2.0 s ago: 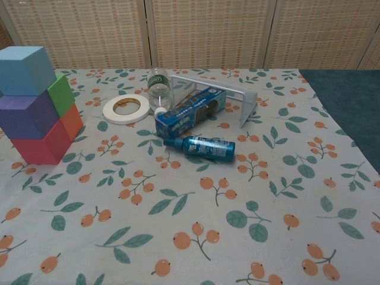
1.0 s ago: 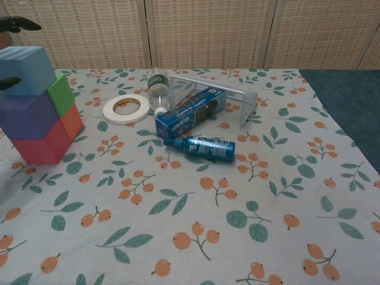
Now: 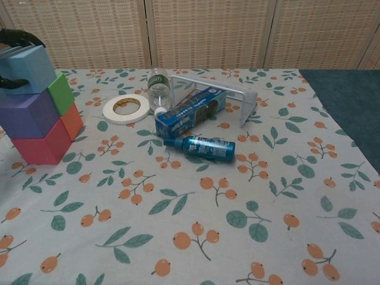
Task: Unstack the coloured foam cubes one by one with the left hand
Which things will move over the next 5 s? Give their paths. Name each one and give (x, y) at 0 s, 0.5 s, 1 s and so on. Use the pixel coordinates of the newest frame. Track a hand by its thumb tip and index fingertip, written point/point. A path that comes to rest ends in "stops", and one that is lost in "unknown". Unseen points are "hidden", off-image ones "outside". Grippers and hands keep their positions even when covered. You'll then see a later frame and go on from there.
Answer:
light blue foam cube: (26, 69) (17, 46) hidden hidden (6, 199) (8, 204) stops
purple foam cube: (28, 114) (28, 114) (28, 114) (28, 114) (28, 114) (28, 114) (28, 114) (49, 114) (96, 134) (107, 141) (108, 141)
red foam cube: (42, 141) (42, 141) (42, 141) (42, 141) (42, 141) (42, 141) (42, 141) (48, 139) (68, 140) (74, 141) (74, 141)
left robot hand: (27, 82)/(45, 47) (12, 60)/(28, 20) outside outside outside outside outside (25, 119)/(48, 82) (53, 118)/(76, 71) (84, 144)/(112, 93) (94, 152)/(117, 110)

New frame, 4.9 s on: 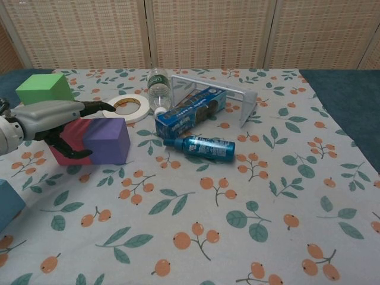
purple foam cube: (107, 141) (109, 140) (118, 123) (69, 114) (6, 141) (3, 159) stops
green foam cube: (47, 96) (47, 96) (47, 96) (47, 96) (47, 96) (47, 96) (47, 96) (47, 96) (49, 94) (65, 81) (80, 89)
left robot hand: (91, 152)/(115, 110) (104, 153)/(124, 111) (114, 138)/(131, 91) (63, 128)/(78, 76) (0, 148)/(5, 101) outside outside (37, 108)/(49, 65) (52, 104)/(61, 61) (68, 91)/(75, 47) (88, 94)/(93, 57)

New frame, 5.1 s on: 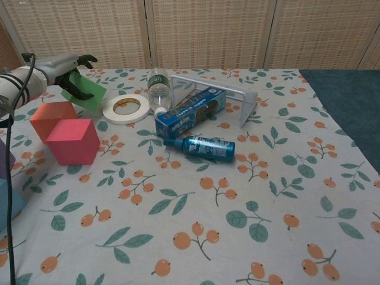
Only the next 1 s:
green foam cube: (83, 91) (90, 100) (91, 100)
left robot hand: (93, 96)/(97, 61) (106, 98)/(111, 64) (121, 96)/(134, 49)

